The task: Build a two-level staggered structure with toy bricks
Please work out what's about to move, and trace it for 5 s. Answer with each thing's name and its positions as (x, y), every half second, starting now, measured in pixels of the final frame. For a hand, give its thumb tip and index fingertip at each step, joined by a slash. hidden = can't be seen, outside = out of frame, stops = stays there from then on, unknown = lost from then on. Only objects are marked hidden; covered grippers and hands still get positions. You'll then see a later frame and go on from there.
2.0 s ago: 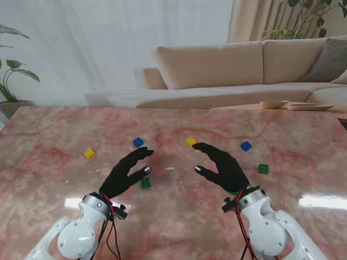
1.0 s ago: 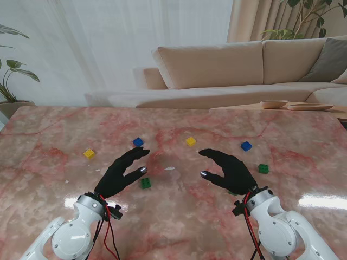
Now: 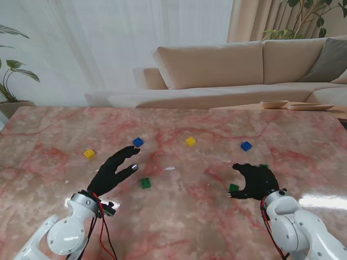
green toy brick: (234, 190) (234, 189) (234, 189) (234, 189) (222, 186) (209, 186) (197, 186) (187, 186) stops
left hand: (137, 166)/(140, 149) (136, 166)/(139, 150) (134, 167)/(138, 151) (133, 167)/(137, 151) (135, 167)/(138, 152) (136, 168)/(139, 152) (137, 168)/(140, 152) (138, 168)/(141, 152) (138, 168)/(141, 152) (138, 168)/(142, 151) (145, 174)/(145, 152)
right hand: (229, 194)/(233, 166) (230, 195)/(233, 171) (231, 196)/(233, 177) (232, 196)/(234, 182) (220, 193)/(222, 179) (208, 192)/(209, 178) (196, 192)/(196, 178) (186, 192)/(185, 178) (184, 193)/(186, 174) (183, 193)/(186, 171) (189, 183)/(195, 157)

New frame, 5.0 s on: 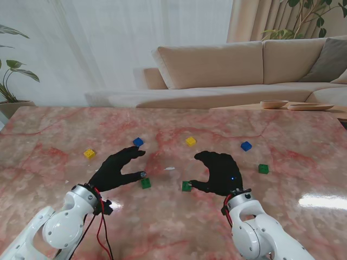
green toy brick: (145, 183) (145, 183) (145, 183) (145, 183) (146, 183) (147, 182) (158, 181) (170, 181) (176, 183) (178, 185) (178, 185)
left hand: (145, 174)/(145, 152) (149, 181)/(147, 153) (145, 189)/(146, 164) (145, 192)/(145, 171) (146, 191)/(146, 174) (147, 188)/(148, 175) (159, 187)/(159, 174) (170, 187)/(170, 174) (176, 189)/(176, 176) (178, 190)/(177, 178) (177, 191)/(178, 179)
right hand: (189, 183)/(195, 157) (191, 184)/(197, 156) (192, 184)/(198, 157) (191, 185)/(198, 158) (191, 185)/(197, 159) (191, 186)/(197, 159) (192, 186)/(198, 160) (194, 187)/(200, 161) stops

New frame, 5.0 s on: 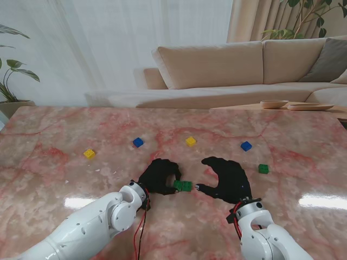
left hand: (177, 191)/(178, 179) (178, 190)/(178, 178) (179, 191)/(179, 177) (177, 189)/(177, 170) (170, 179)/(166, 156) (158, 170)/(154, 149) (146, 166)/(145, 148) (141, 165)/(140, 146) stops
right hand: (196, 187)/(202, 161) (196, 187)/(201, 162) (196, 187)/(201, 162) (195, 187)/(200, 162) (193, 186)/(198, 161) (194, 182)/(199, 158) (200, 175)/(207, 153) (216, 162)/(224, 143) (229, 155)/(241, 134) (234, 157)/(247, 137) (239, 154)/(253, 136)

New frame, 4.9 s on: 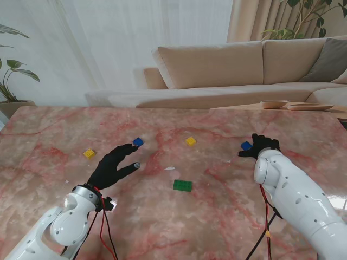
blue toy brick: (246, 146) (246, 146) (246, 147) (246, 150) (246, 152) (243, 154) (230, 160) (213, 172) (202, 183) (200, 187) (197, 188)
right hand: (239, 154)/(253, 135) (239, 152)/(253, 138) (237, 154)/(248, 140) (240, 156)/(249, 143) (243, 157)/(250, 145) (242, 159)/(245, 148) (230, 165)/(232, 154) (214, 177)/(215, 165) (203, 188)/(203, 176) (201, 193)/(201, 180) (199, 194)/(198, 181)

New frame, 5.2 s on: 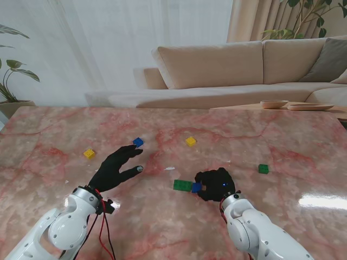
left hand: (142, 168)/(143, 151) (142, 169)/(142, 151) (142, 169)/(142, 151) (142, 168)/(142, 150) (145, 168)/(145, 151) (145, 170)/(145, 152) (132, 168)/(129, 150) (103, 167)/(97, 146) (87, 164)/(78, 144) (86, 163)/(75, 146) (88, 161)/(78, 146)
right hand: (198, 193)/(197, 180) (197, 193)/(196, 180) (194, 192)/(196, 171) (192, 186)/(196, 160) (196, 178)/(201, 150) (203, 177)/(208, 151) (203, 179)/(208, 154) (201, 178)/(206, 154) (201, 178)/(205, 155) (200, 178)/(203, 155) (199, 179)/(203, 157)

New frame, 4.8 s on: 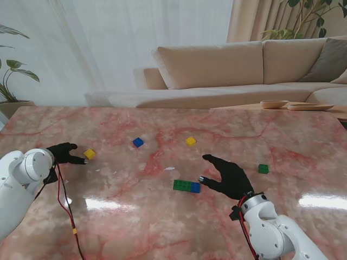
yellow toy brick: (89, 154) (89, 154) (91, 155) (91, 155) (92, 155) (95, 157) (109, 161) (133, 170) (147, 174) (158, 178) (168, 181)
left hand: (87, 161)/(77, 146) (89, 161)/(81, 147) (94, 164)/(87, 150) (95, 161)/(89, 150) (94, 160)/(91, 150) (98, 162)/(95, 151) (112, 166)/(110, 155) (134, 175)/(134, 163) (147, 180)/(147, 168) (158, 183)/(158, 171) (169, 186)/(169, 174)

